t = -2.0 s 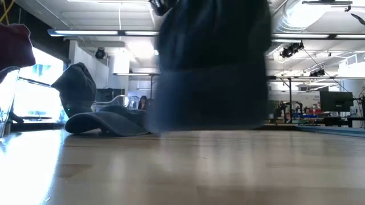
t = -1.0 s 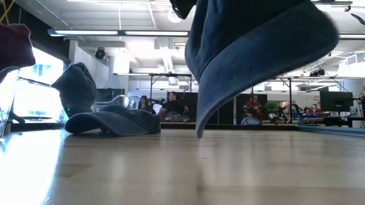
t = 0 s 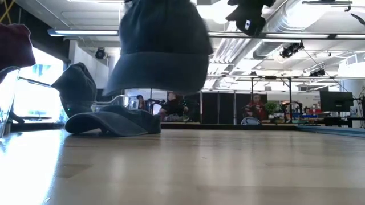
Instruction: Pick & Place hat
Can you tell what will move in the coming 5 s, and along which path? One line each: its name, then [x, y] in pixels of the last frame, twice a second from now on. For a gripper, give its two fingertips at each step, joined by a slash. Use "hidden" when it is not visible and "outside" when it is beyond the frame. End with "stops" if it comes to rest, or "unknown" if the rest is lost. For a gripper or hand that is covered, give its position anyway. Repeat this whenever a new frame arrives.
blue baseball cap: [162, 48] [121, 60] [91, 81] [88, 84] [85, 87] [82, 89] [81, 90] stops
robot's left gripper: outside [134, 31]/[134, 31] [107, 53]/[108, 53] [91, 69]/[91, 69] [85, 72]/[88, 73] [87, 56]/[97, 58] [96, 81]/[99, 82] [91, 80]/[91, 80] [133, 54]/[134, 54] [155, 39]/[156, 38] [148, 8]/[148, 6]
robot's right gripper: [229, 5]/[227, 18] [221, 28]/[220, 34] [220, 36]/[219, 40] [214, 38]/[215, 42] [214, 38]/[215, 42] [215, 35]/[215, 40] [219, 36]/[217, 41] [223, 40]/[222, 46] [232, 49]/[232, 57] [325, 6]/[298, 39] outside

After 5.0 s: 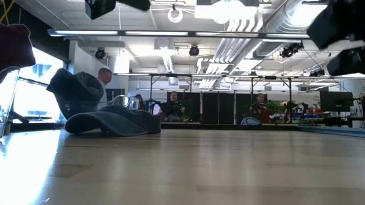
maroon baseball cap: hidden hidden hidden hidden hidden [225, 126] [229, 122] [247, 107] [251, 111] [255, 112] [253, 110]
robot's left gripper: [148, 8]/[148, 6] [145, 6]/[145, 4] outside outside outside [107, 45]/[108, 43] [95, 30]/[95, 28] [111, 35]/[112, 33] [158, 80]/[161, 76] [166, 125]/[179, 113] [170, 131]/[180, 118]
robot's right gripper: outside outside outside outside [282, 82]/[274, 84] [241, 19]/[230, 46] [242, 139]/[232, 139] [234, 57]/[234, 58] [283, 88]/[283, 88] [289, 84]/[290, 84] [289, 80]/[289, 80]

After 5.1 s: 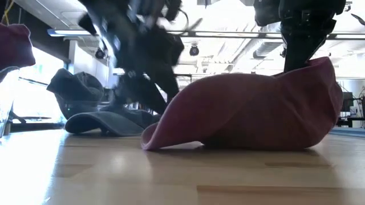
maroon baseball cap: [253, 109] [250, 106] [251, 90] [253, 74] [245, 76] [242, 65] [245, 42] [240, 35] [231, 37] [234, 64] [232, 98]
robot's left gripper: [167, 113]/[176, 97] [162, 125]/[176, 114] [171, 140]/[177, 132] [174, 100]/[175, 99] [158, 71]/[158, 70] [164, 50]/[164, 49] [164, 15]/[164, 15] [149, 18]/[149, 17] [152, 20]/[152, 19] [156, 47]/[157, 46] [175, 77]/[176, 77]
robot's right gripper: [288, 80]/[288, 80] [270, 74]/[270, 74] [270, 69]/[270, 69] [287, 84]/[288, 83] [271, 6]/[273, 19] [236, 29]/[236, 31] [217, 97]/[217, 97] [245, 56]/[245, 56] [256, 73]/[256, 73] [251, 41]/[252, 41] [271, 5]/[272, 16]

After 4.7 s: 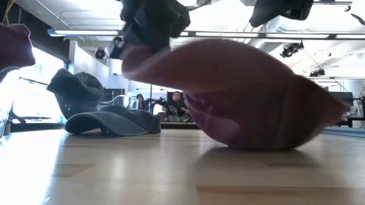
maroon baseball cap: [237, 93] [229, 101] [242, 45] [253, 2] [258, 1] [262, 8] [253, 18] [245, 8] [241, 9] [237, 12] [232, 13]
robot's left gripper: [164, 65]/[165, 65] [180, 78]/[180, 77] [166, 49]/[166, 48] outside outside [157, 24]/[155, 9] [134, 25]/[139, 10] [148, 2]/outside outside outside [153, 11]/outside
robot's right gripper: [253, 25]/[254, 27] outside/[285, 14] [253, 7]/[249, 26] outside outside [214, 12]/[215, 13] [231, 7]/[231, 8] outside outside outside outside

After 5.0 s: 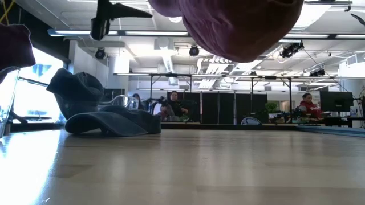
maroon baseball cap: [232, 13] [240, 14] [213, 51] [186, 88] [171, 108] [179, 100] [178, 102] [188, 88] [203, 96] [211, 107] [212, 107]
robot's left gripper: [153, 11]/outside [165, 1]/outside [153, 52]/[153, 52] [143, 83]/[143, 83] [143, 82]/[143, 82] [150, 68]/[150, 68] [150, 75]/[150, 75] [151, 60]/[151, 60] [177, 67]/[177, 67] [176, 78]/[176, 78] [177, 80]/[177, 80]
robot's right gripper: outside outside outside [277, 42]/[268, 49] [207, 104]/[206, 104] [217, 74]/[202, 75] [211, 128]/[205, 125] [217, 31]/[216, 32] [212, 74]/[212, 74] [207, 77]/[210, 82] [237, 7]/[234, 17]

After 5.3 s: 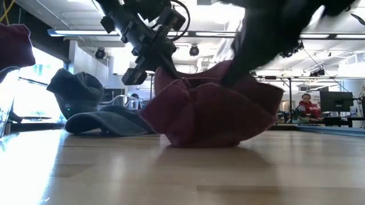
maroon baseball cap: [212, 106] [207, 107] [209, 105] [216, 94] [222, 80] [237, 83] [257, 107] [257, 77] [213, 104] [202, 106] [194, 104]
robot's left gripper: [177, 77]/[177, 77] [177, 64]/[177, 64] [172, 79]/[172, 79] [183, 56]/[183, 56] [183, 48]/[183, 48] [191, 48]/[191, 48] [185, 56]/[190, 47] [184, 2]/outside [193, 20]/[194, 16] [191, 92]/[191, 92] [177, 101]/[177, 101]
robot's right gripper: [221, 83]/[220, 83] [206, 107]/[206, 107] [236, 73]/[235, 76] [230, 70]/[231, 71] [232, 18]/[238, 32] [223, 43]/[226, 57] [236, 78]/[236, 79] [239, 83]/[240, 84] [220, 93]/[220, 94] [217, 95]/[217, 96] [216, 93]/[217, 93]

